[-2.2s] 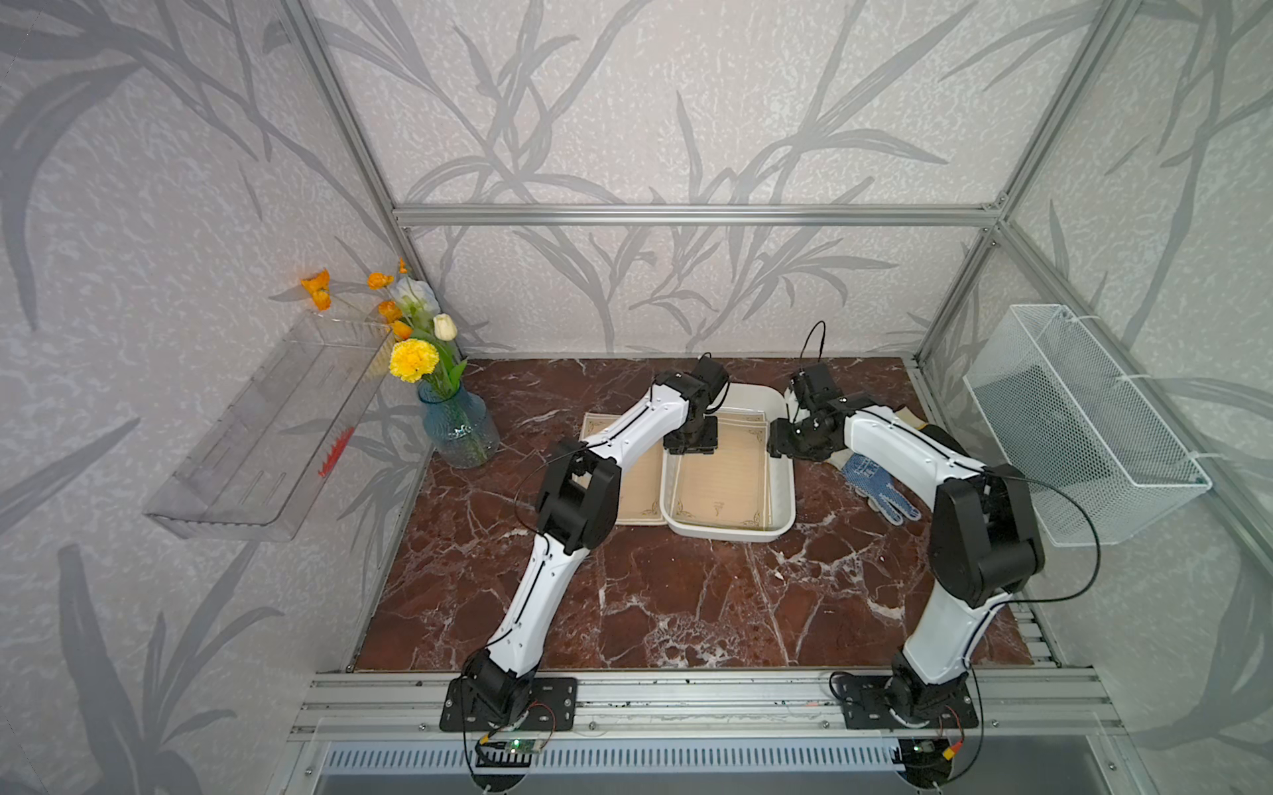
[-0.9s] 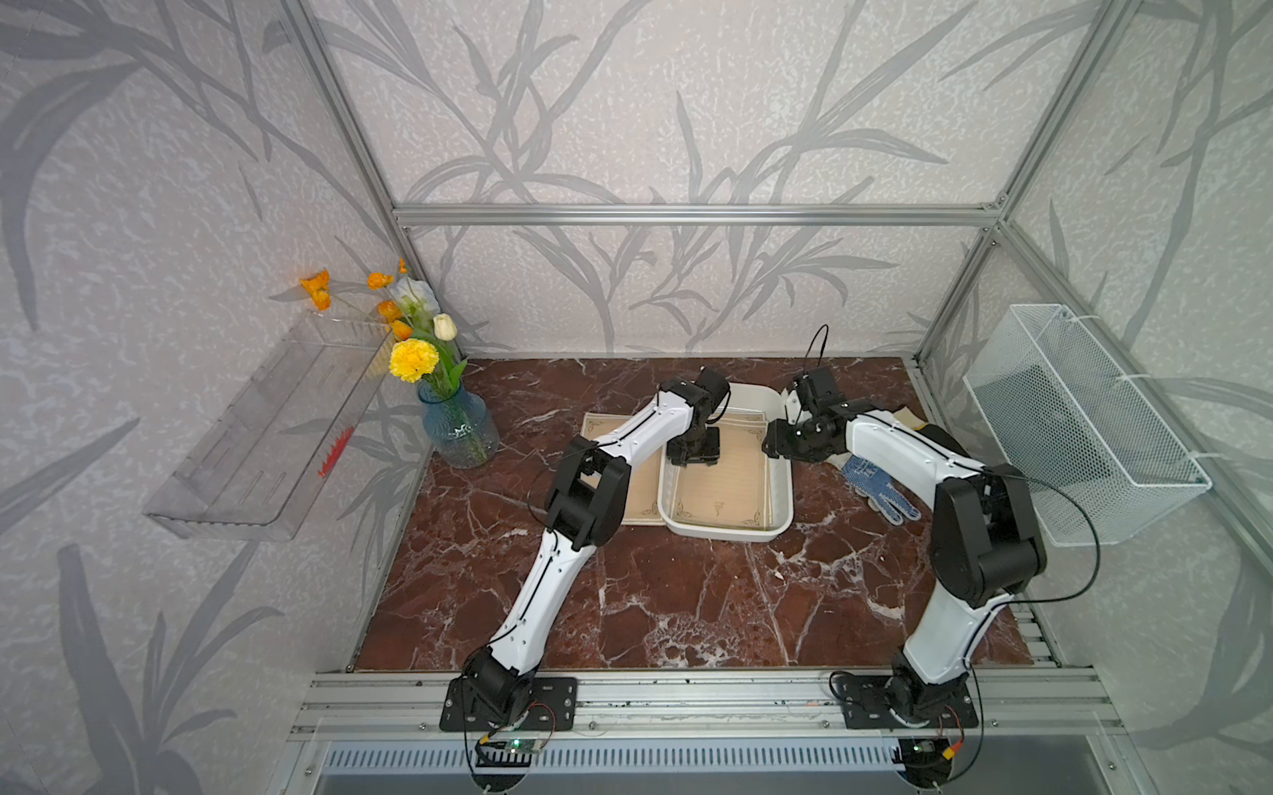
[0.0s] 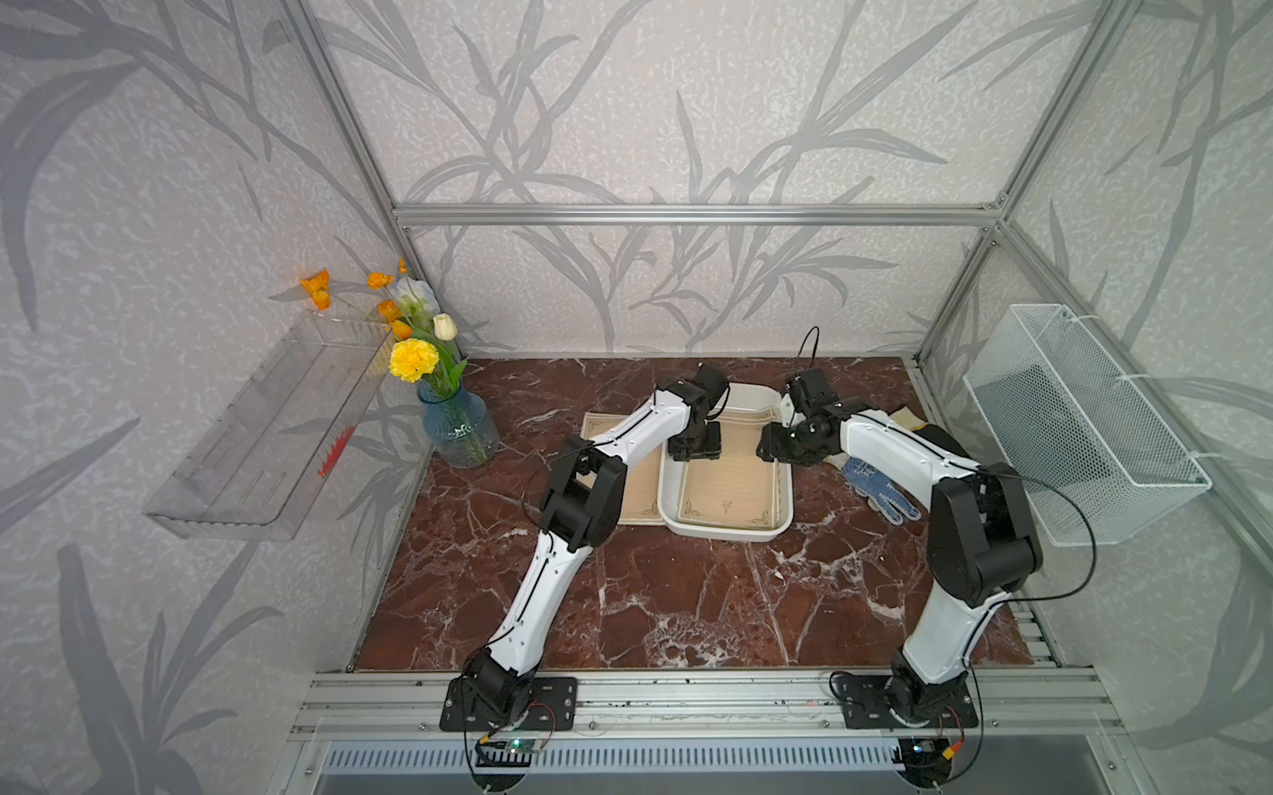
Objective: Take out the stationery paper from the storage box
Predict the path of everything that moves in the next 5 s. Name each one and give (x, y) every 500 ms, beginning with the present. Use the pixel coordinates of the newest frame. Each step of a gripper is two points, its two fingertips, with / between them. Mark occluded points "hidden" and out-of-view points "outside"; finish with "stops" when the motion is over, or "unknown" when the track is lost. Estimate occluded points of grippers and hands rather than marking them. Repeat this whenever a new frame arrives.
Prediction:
robot's left gripper: (689, 457)/(710, 456) (681, 460)/(703, 460) (688, 464)/(710, 463) (696, 458)/(713, 455) (715, 453)/(722, 451) stops
robot's right gripper: (757, 453)/(780, 456) (751, 459)/(774, 461) (751, 459)/(774, 461) (749, 459)/(772, 462) (746, 460)/(768, 463) (713, 485)/(738, 483) (709, 495)/(734, 490) (704, 496)/(726, 491) (714, 496)/(727, 492) stops

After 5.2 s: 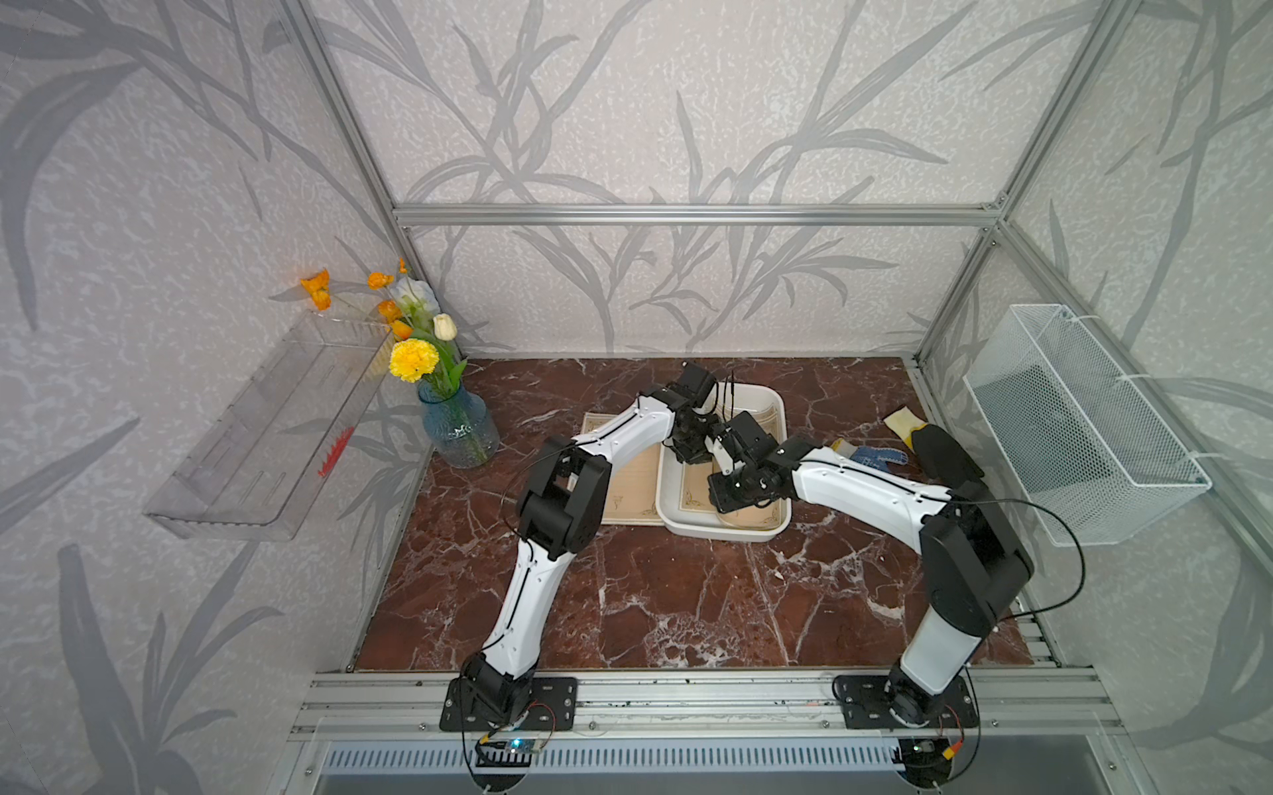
beige stationery sheet: (736, 471) (739, 471) (742, 469) (740, 468) (730, 463) (724, 463) (726, 465) (728, 456) (721, 415) (703, 372) (670, 363)
robot's left gripper: (715, 456)/(722, 453) (715, 457)/(722, 454) (716, 456)/(723, 453) (711, 458)/(727, 450) (695, 431)/(720, 421) (682, 420)/(707, 409) (703, 431)/(713, 425) (710, 425)/(711, 425) (714, 387)/(714, 387) (666, 350)/(667, 350) (647, 348)/(648, 348)
robot's right gripper: (713, 500)/(724, 497) (715, 504)/(724, 502) (729, 520)/(733, 519) (728, 512)/(729, 512) (728, 498)/(729, 498) (724, 504)/(725, 504) (722, 503)/(723, 503) (721, 501)/(754, 493) (764, 439)/(794, 435) (753, 399)/(766, 384) (692, 375)/(691, 364)

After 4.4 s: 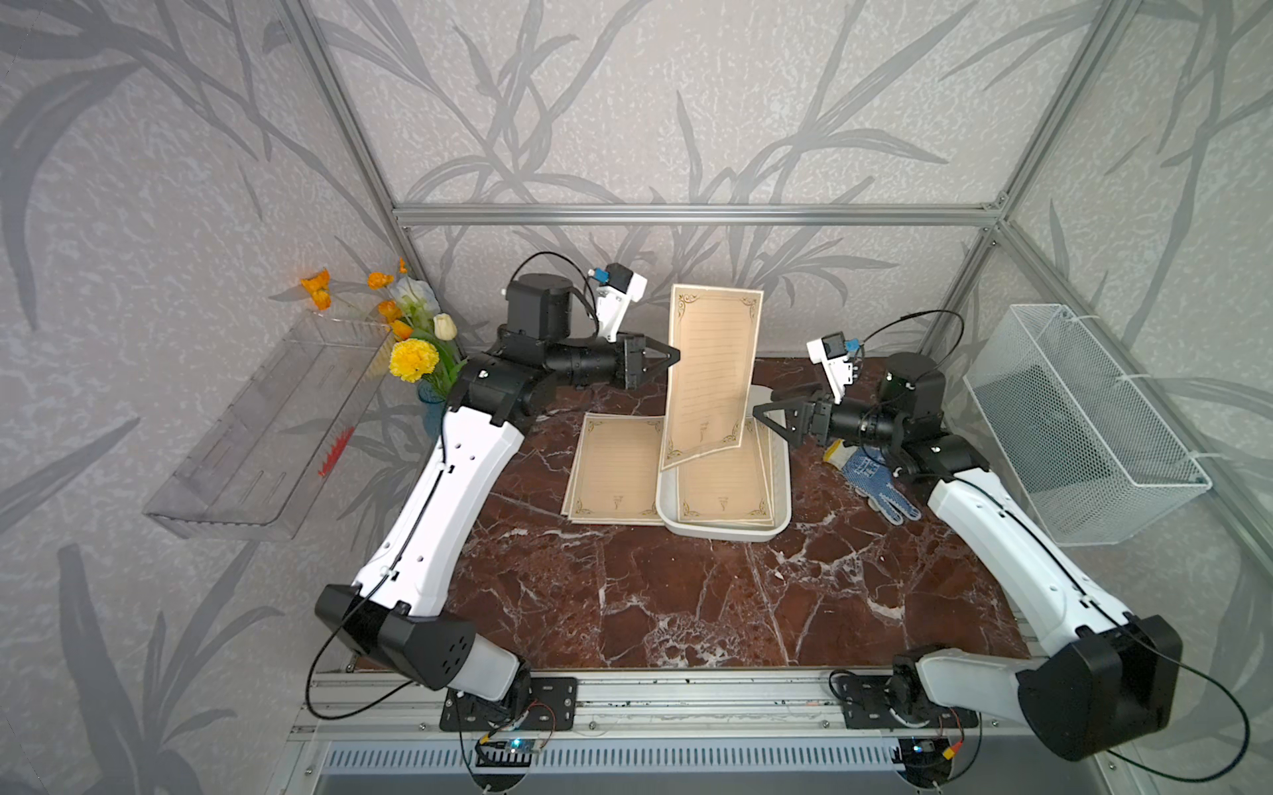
beige stationery sheet: (710, 374) (672, 364) (662, 358) (660, 368) (593, 401) (611, 445) (616, 461) stops
robot's left gripper: (678, 355)/(678, 355) (651, 347)/(652, 347) (635, 346)/(635, 346) (602, 348)/(609, 345) (464, 386)/(496, 371) (453, 407)/(487, 392) (464, 407)/(498, 393) (467, 407)/(501, 392) (483, 412)/(516, 399) (596, 431)/(625, 423) (643, 452)/(662, 444)
robot's right gripper: (755, 411)/(771, 397) (698, 378)/(699, 365) (687, 362)/(678, 355) (673, 370)/(673, 370) (604, 396)/(605, 396) (605, 441)/(606, 442) (620, 447)/(622, 448) (625, 449)/(645, 452) (638, 422)/(670, 423) (735, 440)/(764, 440) (744, 439)/(762, 440)

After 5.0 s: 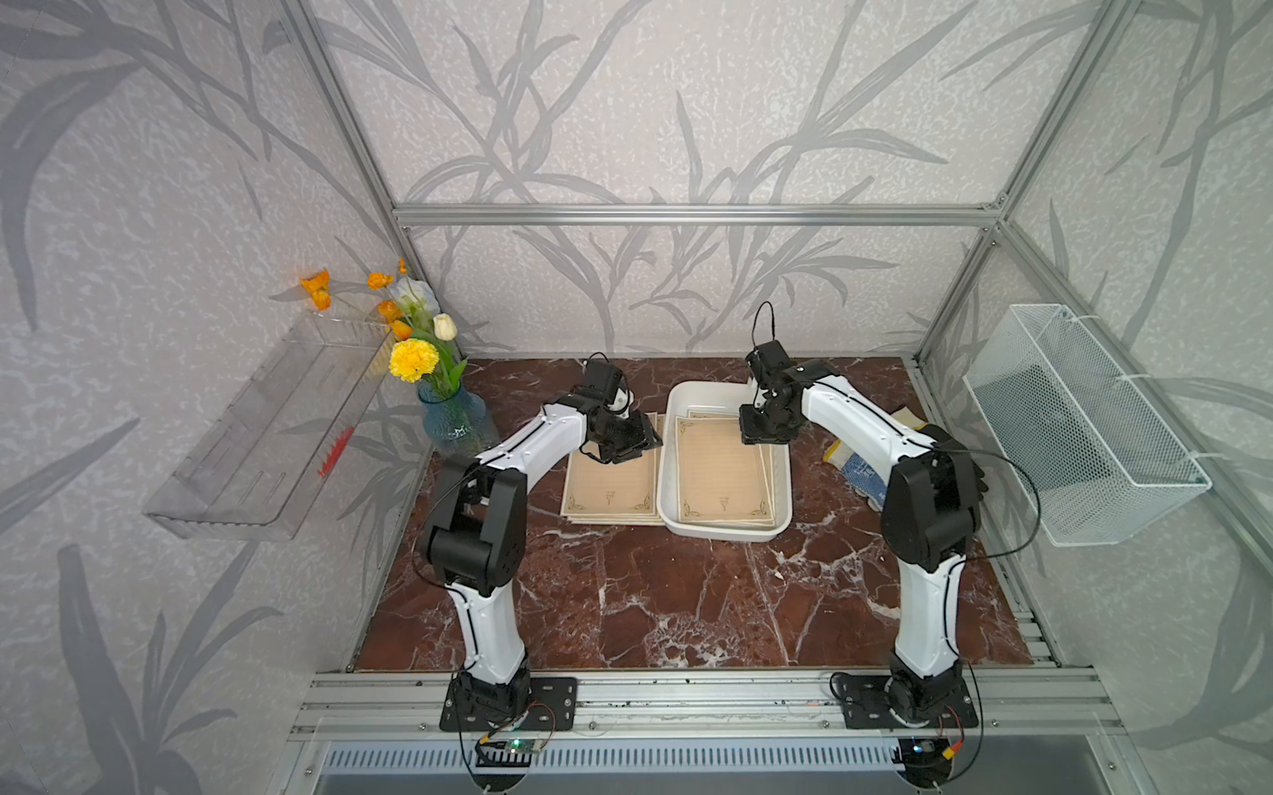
robot's left gripper: (643, 452)/(662, 444) (666, 462)/(684, 454) (668, 461)/(687, 452) (668, 465)/(686, 456) (668, 465)/(687, 456) (669, 465)/(687, 457) (669, 466)/(688, 457) (670, 466)/(689, 457) (670, 466)/(689, 457) (670, 466)/(689, 457) (664, 458)/(686, 448)
robot's right gripper: (744, 439)/(762, 440) (746, 445)/(769, 445) (748, 450)/(773, 448) (747, 453)/(772, 451) (745, 456)/(768, 455) (753, 460)/(758, 460) (744, 449)/(748, 450) (740, 450)/(746, 451) (734, 455)/(740, 456) (735, 454)/(737, 455) (748, 441)/(749, 441)

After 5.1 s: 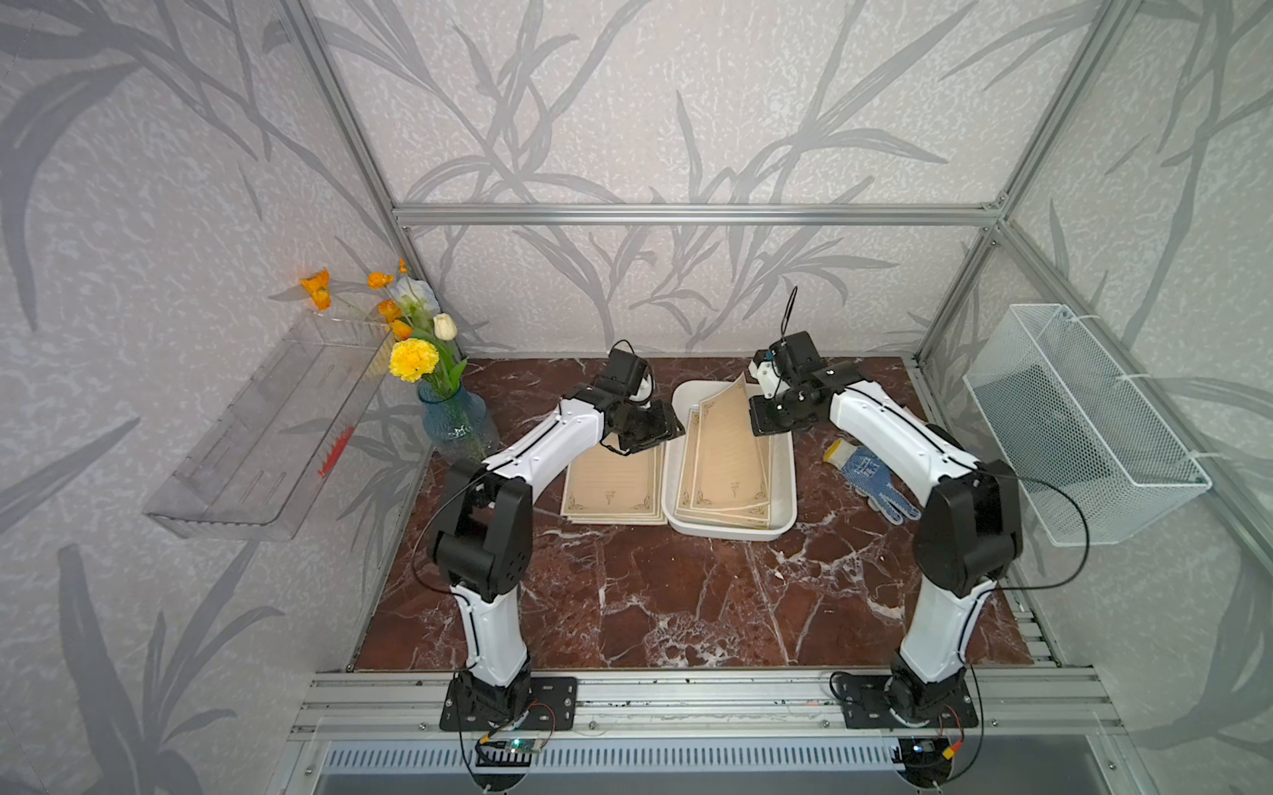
beige stationery sheet: (730, 445) (717, 389) (722, 341) (707, 357) (702, 368) (654, 363) (622, 389) (610, 427) (613, 441) (616, 457) (614, 465)
robot's left gripper: (660, 441)/(683, 432) (627, 376)/(649, 374) (626, 379)/(664, 405) (649, 365)/(676, 404) (658, 395)/(659, 396) (616, 367)/(617, 368) (600, 397)/(600, 397) (589, 424)/(590, 424) (595, 432)/(595, 432) (591, 454)/(593, 452) (571, 456)/(589, 446)
robot's right gripper: (751, 426)/(752, 426) (750, 384)/(751, 383) (790, 344)/(791, 342) (779, 366)/(780, 365) (775, 378)/(776, 377) (748, 402)/(788, 356) (740, 395)/(786, 357) (737, 398)/(784, 363) (735, 402)/(781, 369) (733, 408)/(780, 375) (743, 404)/(793, 380)

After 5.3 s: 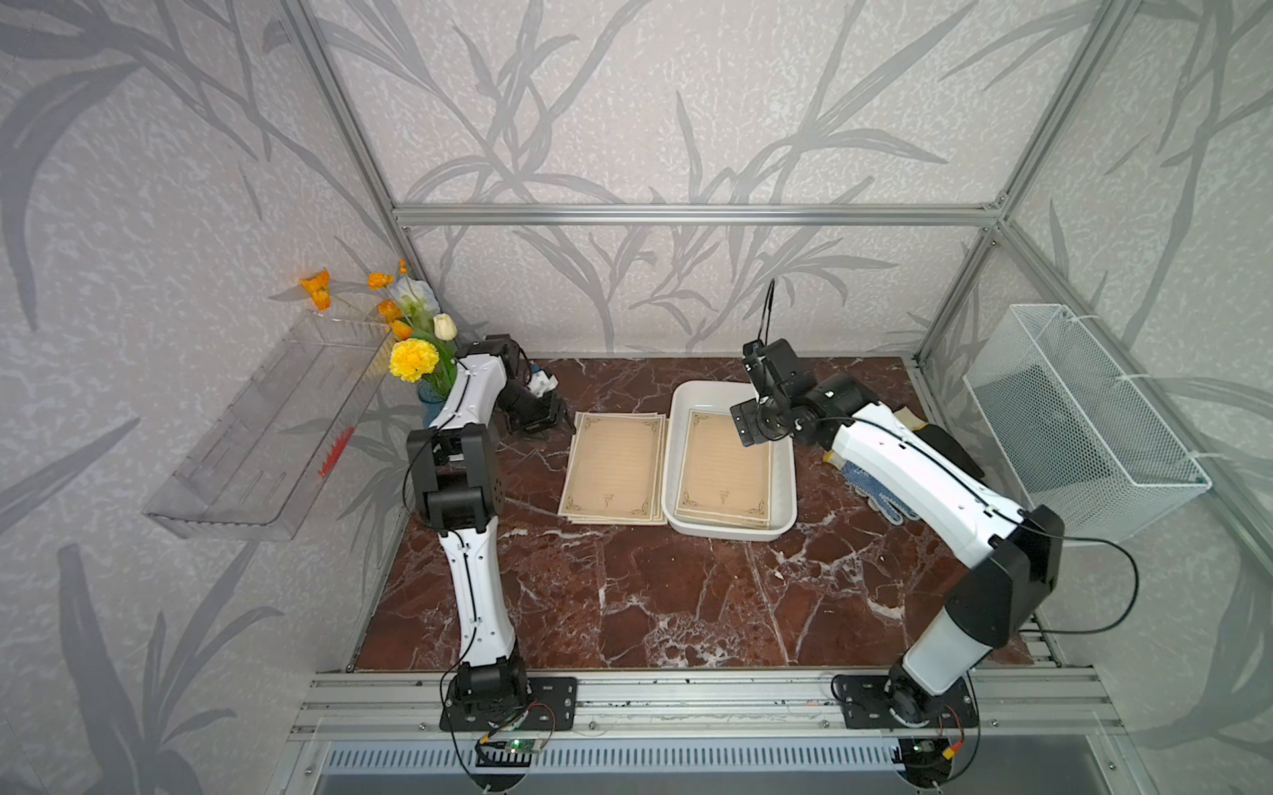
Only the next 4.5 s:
robot's left gripper: (553, 439)/(576, 431) (616, 423)/(641, 418) (639, 439)/(662, 432) (652, 445)/(673, 439) (661, 455)/(681, 449) (663, 459)/(682, 453) stops
robot's right gripper: (745, 419)/(790, 403) (759, 437)/(785, 434) (751, 445)/(775, 443) (750, 446)/(772, 447) (746, 444)/(770, 446) (750, 446)/(761, 448) (751, 447)/(753, 447) (734, 441)/(744, 443) stops

